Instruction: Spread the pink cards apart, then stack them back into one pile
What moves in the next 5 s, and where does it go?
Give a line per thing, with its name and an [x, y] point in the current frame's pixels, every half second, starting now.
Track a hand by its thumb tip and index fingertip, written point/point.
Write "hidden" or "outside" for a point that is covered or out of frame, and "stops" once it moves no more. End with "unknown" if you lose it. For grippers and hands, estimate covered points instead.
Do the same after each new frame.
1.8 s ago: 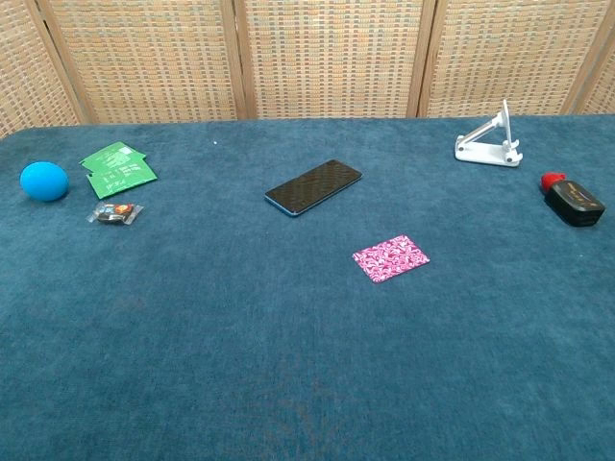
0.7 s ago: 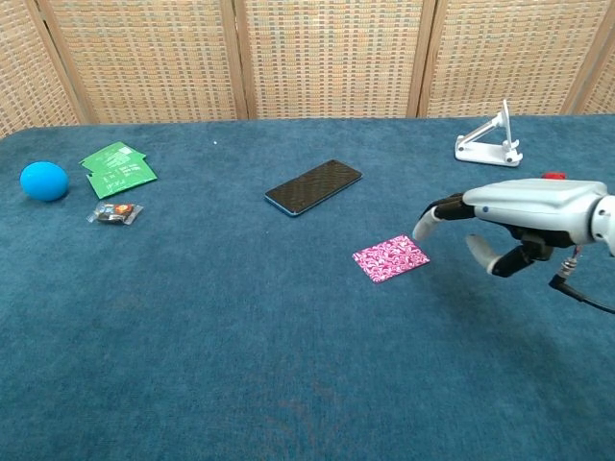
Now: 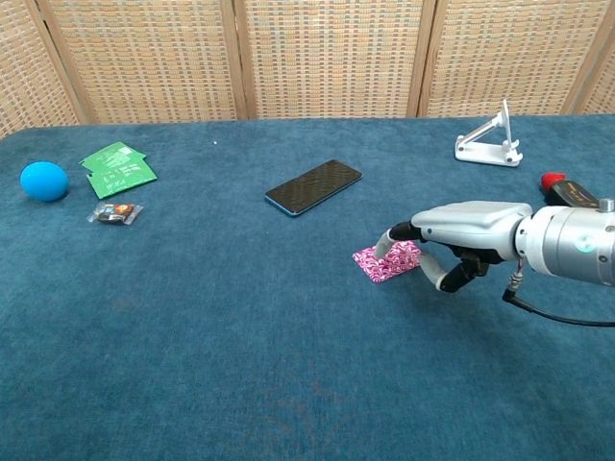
pink patterned card: [391, 258] [398, 268] [403, 306] [410, 324] stops
pink patterned card: [391, 258] [394, 263] [394, 267] [394, 269] [394, 269] [420, 260] [435, 257] [440, 266] [461, 280] [471, 285] [471, 285]
silver five-fingered robot hand: [423, 257]/[379, 255] [431, 274]/[387, 273] [448, 317]/[396, 320] [440, 281]/[385, 282] [410, 270]/[362, 272] [441, 266]/[398, 267] [489, 254]/[444, 255] [501, 259]/[454, 263] [528, 271]/[476, 275] [529, 261]/[466, 236] [475, 252]/[412, 201]

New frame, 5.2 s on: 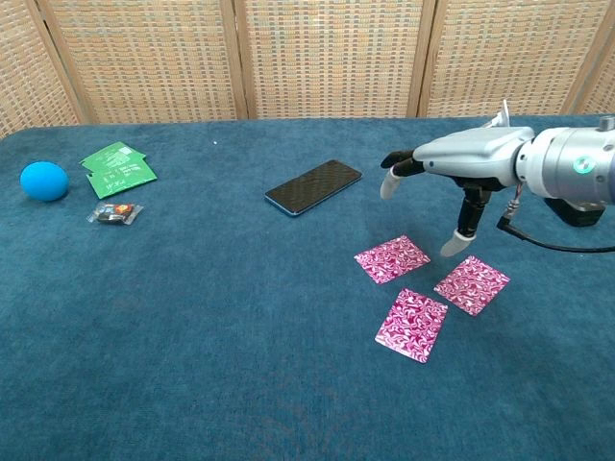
pink patterned card: [392, 259] [392, 259] [392, 259] [392, 259] [394, 264] [394, 262] [406, 294] [412, 318] [412, 318] [418, 315] [421, 324]
silver five-fingered robot hand: [444, 253]/[385, 196] [429, 269]/[379, 224] [417, 276]/[372, 237] [414, 279]/[372, 241] [414, 280]/[380, 247] [415, 277]/[380, 245] [433, 310]/[391, 276] [441, 340]/[398, 303] [443, 339]/[397, 305] [448, 335]/[400, 303] [453, 342]/[401, 311]

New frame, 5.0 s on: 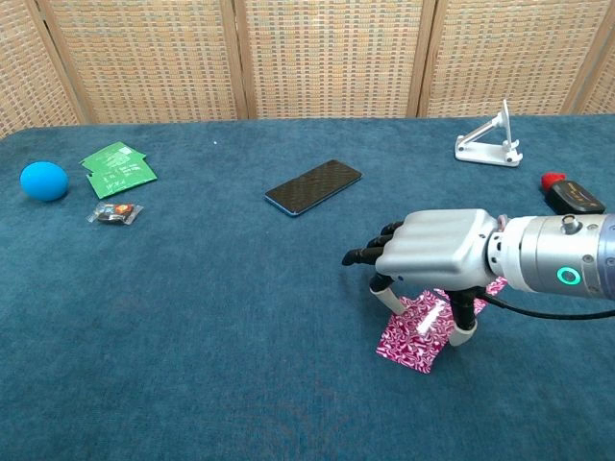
pink patterned card: [412, 335] [414, 339] [399, 327] stops
pink patterned card: [471, 285] [471, 285] [471, 285] [471, 285] [471, 285] [470, 285] [468, 288] [468, 288] [462, 289] [429, 284] [400, 312]
pink patterned card: [421, 324] [424, 327] [408, 324] [408, 324] [408, 324] [408, 324] [408, 324] [408, 324] [405, 326] stops
silver five-fingered robot hand: [453, 342]/[401, 311] [455, 346]/[401, 316] [455, 346]/[378, 306] [488, 285]/[416, 240] [526, 308]/[455, 265] [511, 310]/[453, 270] [503, 309]/[449, 271] [499, 310]/[444, 273] [486, 307]/[442, 274] [454, 302]/[410, 269] [428, 330]/[378, 301]

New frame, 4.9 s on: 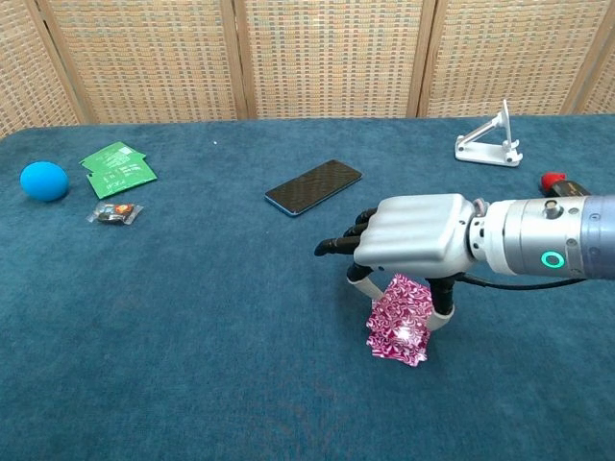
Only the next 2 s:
pink patterned card: [402, 309] [395, 325] stops
silver five-fingered robot hand: [430, 327]/[380, 299] [421, 340]/[372, 310] [424, 340]/[363, 309] [445, 311]/[374, 274] [582, 187]/[531, 136]

